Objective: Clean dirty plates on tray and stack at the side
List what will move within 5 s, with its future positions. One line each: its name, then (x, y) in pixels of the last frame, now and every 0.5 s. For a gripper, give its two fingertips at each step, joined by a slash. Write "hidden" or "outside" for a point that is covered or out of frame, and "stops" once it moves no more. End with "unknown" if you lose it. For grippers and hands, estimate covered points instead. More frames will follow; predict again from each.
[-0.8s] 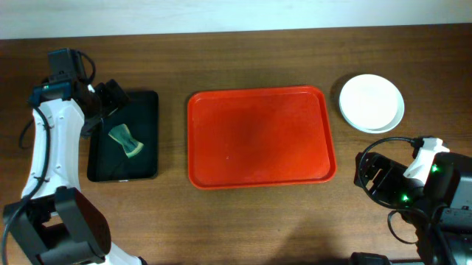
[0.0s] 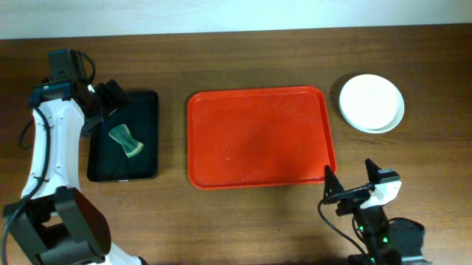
robot's left gripper: (97, 124)/(125, 100) (97, 124)/(125, 100) (97, 124)/(125, 100) (97, 124)/(125, 100) (94, 124)/(122, 100) (84, 127)/(125, 116) (102, 157)/(144, 155) (102, 167)/(143, 160) (113, 170)/(154, 166) stops

